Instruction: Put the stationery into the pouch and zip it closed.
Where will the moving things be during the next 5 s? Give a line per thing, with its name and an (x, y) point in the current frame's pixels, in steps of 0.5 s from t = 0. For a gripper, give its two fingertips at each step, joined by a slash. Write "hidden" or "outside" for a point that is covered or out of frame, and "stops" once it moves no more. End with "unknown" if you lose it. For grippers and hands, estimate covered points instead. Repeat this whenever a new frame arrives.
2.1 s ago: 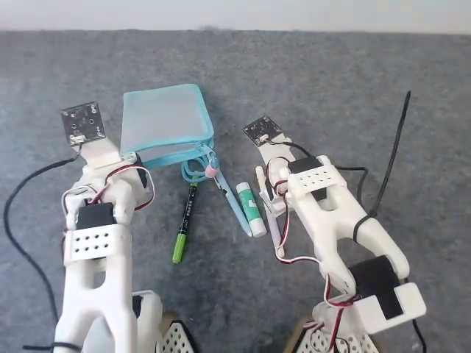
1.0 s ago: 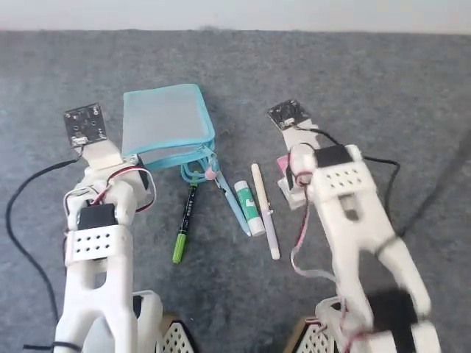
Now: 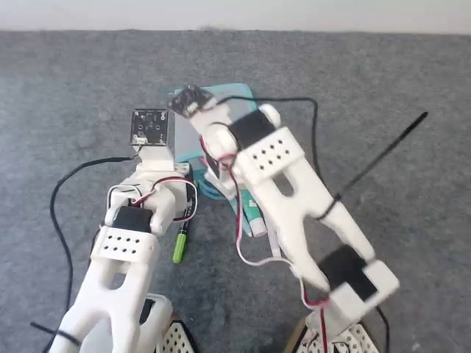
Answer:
blue mesh zipper pouch: (212, 126) (209, 118) (207, 116) (202, 122) (198, 128) (195, 132) stops
pink eraser: (208, 163) hidden (177, 120) (173, 119) (169, 118) stops
cream and lilac pen: (266, 212) (266, 212) (266, 212) (268, 213) (270, 213) (273, 214) (285, 197) (288, 195) (289, 192) (290, 188) (268, 188)
left gripper: (169, 163)/(174, 163) (169, 163)/(173, 163) (170, 162)/(174, 162) (161, 162)/(165, 162) (152, 162)/(156, 161) stops
right gripper: (208, 168)/(218, 162) (196, 138)/(207, 131) (191, 138)/(210, 127) (214, 164)/(232, 155) (237, 190)/(254, 182) (257, 210)/(273, 203) (275, 195)/(290, 190) (283, 192)/(292, 190) (285, 191)/(293, 189) (286, 190)/(293, 186) (275, 202)/(283, 197)

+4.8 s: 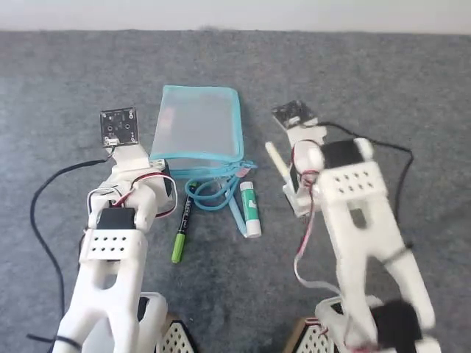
cream and lilac pen: (288, 182) (236, 198) (219, 177) (199, 155) (189, 138) stops
green and white glue stick: (250, 210) (250, 210) (250, 210) (250, 210) (250, 210) (250, 210) hidden hidden hidden (247, 189) hidden
right gripper: (290, 190)/(297, 187) (253, 218)/(261, 212) (226, 190)/(233, 184) (203, 164)/(212, 157) (214, 169)/(231, 160) (240, 200)/(257, 192) (239, 205)/(254, 198) (236, 207)/(249, 201) (241, 209)/(253, 201) (232, 193)/(243, 184) (204, 172)/(215, 164)

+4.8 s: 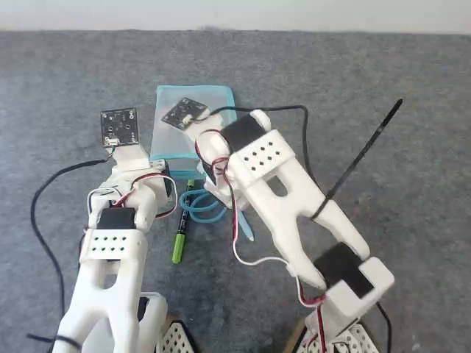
cream and lilac pen: (188, 137) hidden hidden (187, 126) (190, 119) (192, 113) stops
green and white glue stick: hidden hidden hidden (187, 125) (185, 122) (183, 115) (175, 107) stops
light blue pen: (235, 208) (237, 207) (239, 206) (240, 206) (240, 206) hidden hidden (262, 197) (266, 183) (248, 174) (239, 180)
left gripper: (149, 163)/(153, 163) (154, 166)/(159, 165) stops
right gripper: (209, 181)/(219, 173) (198, 159)/(209, 151) (199, 143)/(213, 135) (219, 156)/(237, 146) (233, 194)/(250, 185) (227, 218)/(241, 208) (240, 210)/(249, 204) (266, 206)/(273, 199) (278, 203)/(286, 196) (263, 200)/(271, 192) (253, 205)/(262, 197)

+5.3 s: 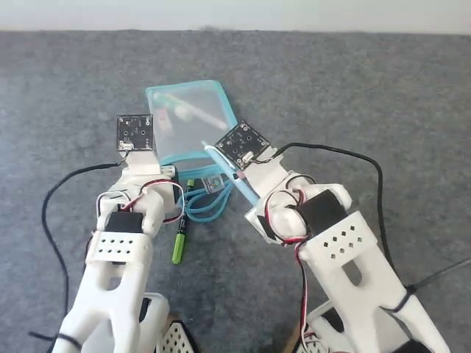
light blue pen: (239, 182) (239, 182) (238, 181) (235, 181) (230, 181) (224, 181) (225, 182) (229, 184) (234, 186) (227, 180) (216, 169)
right gripper: (254, 206)/(262, 199) (254, 206)/(262, 199) (253, 205)/(261, 198) (251, 204)/(258, 197) (246, 202)/(253, 195) (242, 200)/(248, 193) (242, 201)/(249, 194) (246, 203)/(253, 196) (250, 205)/(257, 199) (235, 192)/(242, 186) (216, 174)/(224, 168)

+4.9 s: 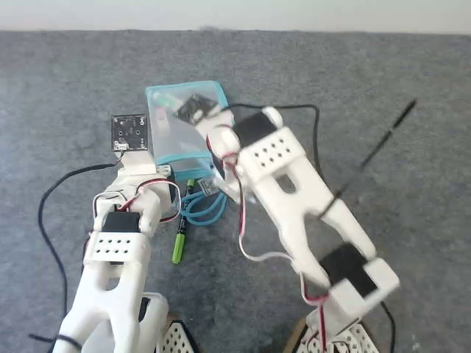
blue mesh zipper pouch: (193, 129) (193, 129) (193, 129) (193, 129) (193, 129) (193, 129) (193, 129) (188, 128) (186, 126) (176, 121) (164, 121)
pink eraser: (163, 120) (163, 120) (163, 120) (163, 120) (163, 120) (163, 120) (163, 120) (158, 120) (156, 120) (148, 126) (140, 125)
cream and lilac pen: (193, 112) (193, 112) (193, 112) (193, 112) (193, 112) (193, 112) (193, 112) (188, 111) (186, 112) (177, 117) (169, 116)
light blue pen: (219, 173) (208, 157) (210, 158) (212, 160) (205, 162) (200, 163) (200, 163) (194, 149) (194, 147) (184, 126) (172, 126)
left gripper: (154, 168)/(158, 168) (154, 168)/(158, 168) (154, 168)/(158, 168) (154, 168)/(158, 168) (154, 168)/(158, 168) (154, 168)/(158, 168) (154, 168)/(158, 168) (152, 167)/(157, 167) (144, 157)/(148, 156) (123, 134)/(127, 133) (112, 135)/(117, 133)
right gripper: (219, 179)/(227, 172) (206, 160)/(216, 152) (205, 152)/(222, 143) (233, 157)/(249, 149) (206, 180)/(222, 171) (225, 168)/(238, 160) (200, 201)/(211, 193) (197, 151)/(208, 143) (220, 163)/(233, 155) (216, 221)/(232, 212) (186, 232)/(204, 223)

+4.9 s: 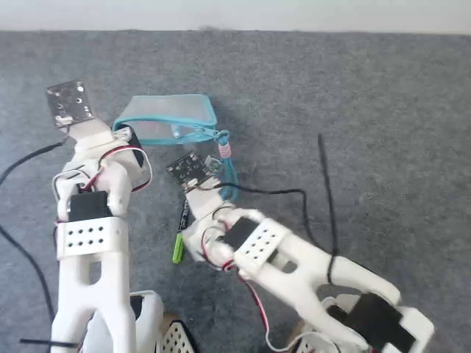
blue mesh zipper pouch: (166, 121) (156, 121) (151, 121) (168, 124) (185, 126) (193, 128) (196, 128) (200, 129) (201, 129) stops
pink eraser: (141, 125) (136, 125) (135, 124) (147, 122) (160, 119) (166, 118) (167, 117) (168, 117) stops
cream and lilac pen: (170, 116) (163, 116) (160, 115) (172, 113) (184, 111) (191, 110) (193, 110) (196, 110) hidden hidden (201, 112)
green and white glue stick: hidden hidden hidden hidden (163, 109) (165, 108) (169, 107) (172, 106) (174, 105) stops
light blue pen: (174, 126) (164, 126) (159, 127) (176, 132) (193, 137) (202, 140) (204, 141) (207, 142) (208, 143) (209, 145) (211, 147)
green and black marker: (185, 218) (186, 220) (196, 219) (243, 204) (290, 190) (295, 182) (270, 180) (246, 177) (218, 166) (201, 155) (202, 155)
left gripper: (114, 135)/(119, 133) (104, 136)/(109, 134) (101, 139)/(106, 138) (125, 150)/(130, 149) (149, 161)/(154, 161) (161, 166)/(165, 166) (164, 167)/(168, 167) (167, 169)/(171, 169) stops
right gripper: (187, 232)/(205, 223) (184, 230)/(199, 223) (191, 226)/(203, 221) (239, 210)/(250, 205) (288, 194)/(296, 190) (292, 186)/(300, 181) (267, 183)/(274, 178) (242, 180)/(249, 174) (214, 165)/(223, 158) (215, 147)/(229, 140) (247, 140)/(263, 133)

